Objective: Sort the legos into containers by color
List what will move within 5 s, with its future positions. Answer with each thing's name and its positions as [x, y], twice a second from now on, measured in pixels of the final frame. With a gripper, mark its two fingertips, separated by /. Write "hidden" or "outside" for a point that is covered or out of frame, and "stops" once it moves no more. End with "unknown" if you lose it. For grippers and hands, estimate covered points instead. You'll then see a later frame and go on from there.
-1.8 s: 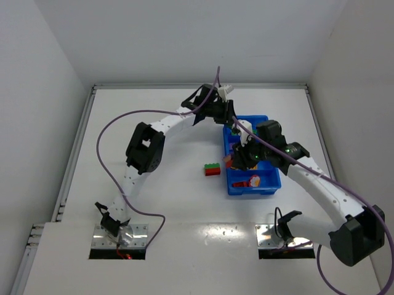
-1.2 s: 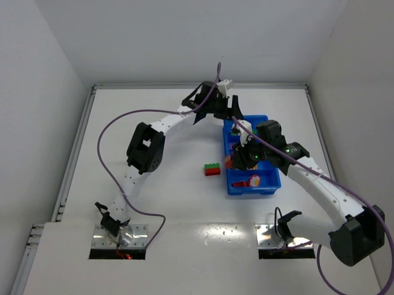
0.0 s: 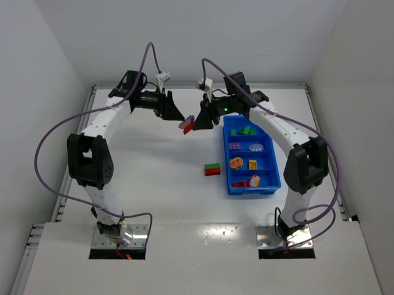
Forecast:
purple rounded lego piece: [187, 122] [186, 122] [186, 119] [187, 119] [185, 118] [181, 110] [185, 99] [216, 119] [234, 131] [241, 135] [240, 136]
red lego brick: [189, 128] [189, 128] [189, 126] [189, 125] [190, 129] [196, 140] [207, 141] [237, 144] [252, 156] [260, 170] [263, 177]
robot's left gripper: [178, 114]/[184, 118] [181, 111]/[185, 116] [184, 114]/[186, 119] [188, 118]/[189, 121] [187, 120]/[188, 123] [181, 109]/[182, 111] [182, 98]/[188, 100] [214, 118]/[219, 121] [239, 134]/[243, 137] stops
robot's right gripper: [193, 127]/[195, 123] [193, 128]/[195, 124] [193, 125]/[194, 121] [193, 125]/[194, 120] [194, 129]/[195, 125] [199, 141]/[200, 137] [211, 143]/[214, 138] [240, 148]/[246, 144] [258, 160]/[265, 156] [266, 173]/[271, 167] [267, 178]/[272, 172]

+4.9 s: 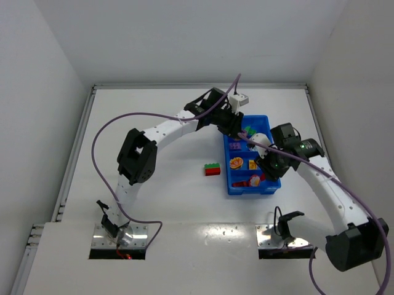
purple rounded lego piece: [240, 136] [238, 135] [243, 129] [245, 137] [245, 144] [243, 146] [241, 148] stops
long red lego brick: [212, 171] [212, 171] [212, 171] [212, 171] [212, 171] [212, 171] [212, 171] [212, 171] [212, 171] [212, 171] [202, 156]
robot's left gripper: [237, 133]/[242, 137] [236, 132]/[240, 135] [239, 128]/[244, 131] [245, 137]/[249, 140] [244, 140]/[249, 143] [243, 140]/[251, 146] [218, 91]/[231, 95] [145, 90]/[163, 86] [125, 102]/[142, 96] [126, 105]/[143, 99] [128, 127]/[141, 116]
robot's right gripper: [268, 178]/[272, 172] [265, 181]/[274, 171] [270, 170]/[287, 157] [286, 148]/[310, 143] [288, 133]/[315, 132] [288, 135]/[313, 135] [257, 140]/[275, 129] [219, 157]/[219, 138] [217, 176]/[214, 158] [215, 177]/[212, 165] [209, 166]/[208, 158]

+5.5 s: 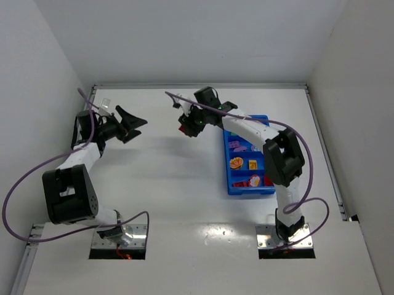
long red lego brick: [185, 130] [178, 130] [177, 127] [176, 121] [176, 122] [175, 123] [176, 124] [177, 125] [179, 125] [182, 131] [185, 133]
flat green lego plate: hidden hidden hidden hidden hidden hidden hidden hidden [184, 119] [187, 126] [190, 128]
flat green lego plate: hidden hidden hidden hidden hidden hidden hidden hidden [182, 121] [185, 128] [188, 130]
robot's left gripper: [141, 132]/[147, 121] [160, 119]/[166, 115] [161, 125]/[168, 120] [168, 124]/[174, 121] [169, 122]/[175, 119] [168, 121]/[176, 117] [172, 121]/[175, 119] [173, 121]/[176, 120] [175, 120]/[177, 120] [179, 127]/[179, 127] [182, 128]/[181, 127]
robot's right gripper: [186, 133]/[190, 126] [178, 134]/[182, 127] [176, 128]/[180, 121] [174, 124]/[179, 117] [175, 123]/[180, 117] [175, 126]/[179, 119] [175, 126]/[179, 119] [174, 128]/[181, 119] [193, 133]/[202, 119] [203, 127]/[206, 122] [199, 123]/[199, 122]

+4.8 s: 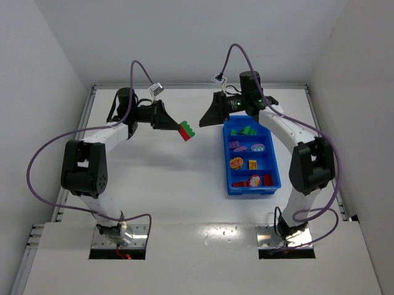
long red lego brick: [184, 133] [186, 133] [187, 133] [187, 133] [188, 132] [188, 134] [193, 130] [221, 151] [237, 167] [237, 174] [240, 179]
flat green lego plate: [189, 128] [191, 128] [191, 128] [192, 128] [193, 127] [206, 121] [225, 118] [250, 113] [267, 111] [271, 112] [270, 113]
flat green lego plate: [187, 130] [190, 130] [190, 130] [190, 130] [191, 129] [203, 123] [223, 119] [247, 114] [264, 112] [268, 113] [267, 113]
robot's left gripper: [181, 128]/[181, 128] [184, 128]/[183, 128] [184, 128]/[183, 128] [184, 128]/[183, 128] [184, 128]/[183, 128] [186, 129]/[185, 129] [189, 124]/[190, 124] [222, 141]/[225, 142] [237, 165]/[241, 168] [234, 166]/[237, 171] [236, 164]/[239, 171]
robot's right gripper: [199, 124]/[200, 122] [198, 125]/[198, 124] [195, 127]/[195, 127] [190, 129]/[190, 128] [189, 128]/[189, 128] [206, 114]/[206, 114] [224, 117]/[225, 118] [253, 111]/[257, 111] [265, 109]/[269, 110] [269, 111]/[273, 112] [269, 110]/[273, 111]

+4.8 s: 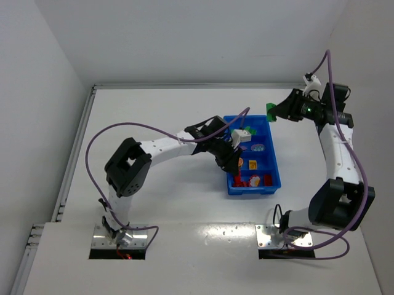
long red lego brick: [238, 177] [243, 182] stops
flat green lego plate: [272, 112] [267, 113] [235, 109] [211, 108] [204, 110] [202, 113] [201, 114] [202, 115] [204, 115] [210, 107] [224, 113]
flat green lego plate: [269, 112] [264, 113] [233, 110] [209, 110] [202, 112] [200, 115] [199, 116] [199, 117] [200, 121] [201, 127] [197, 125]
robot's left gripper: [236, 169]/[238, 174] [233, 152]/[238, 163] [185, 110]/[193, 115] [192, 115]/[195, 118] [193, 114]/[196, 116] [194, 111]/[196, 113] [196, 112]/[197, 113] [196, 112]/[197, 113] [195, 119]/[196, 119] [196, 126]/[197, 126] [188, 120]/[191, 121]
robot's right gripper: [270, 110]/[274, 111] [265, 113]/[269, 114] [231, 107]/[232, 108] [207, 107]/[207, 108] [200, 111]/[200, 111] [199, 112]/[199, 113] [199, 113]/[199, 114] [199, 114]/[198, 114] [200, 116]/[200, 116] [209, 106]/[209, 106] [226, 104]/[229, 103]

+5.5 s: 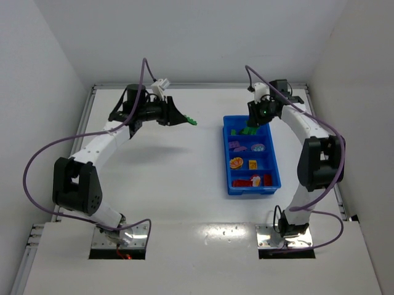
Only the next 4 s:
flat green lego plate: [190, 120] [191, 119] [198, 117] [228, 118] [235, 122] [238, 127] stops
robot's left gripper: [182, 118]/[186, 119] [183, 117]/[187, 118] [191, 115]/[195, 117] [223, 116]/[227, 118] [231, 118]/[235, 119] [227, 117]/[238, 121] [176, 88]/[192, 91] [136, 121]/[154, 119] [128, 119]/[147, 117]
robot's right gripper: [250, 125]/[254, 122] [253, 128]/[260, 125] [250, 116]/[264, 111] [269, 107]/[286, 105] [275, 112]/[292, 111] [271, 114]/[289, 112] [230, 106]/[246, 101] [195, 111]/[213, 105] [189, 104]/[207, 97]

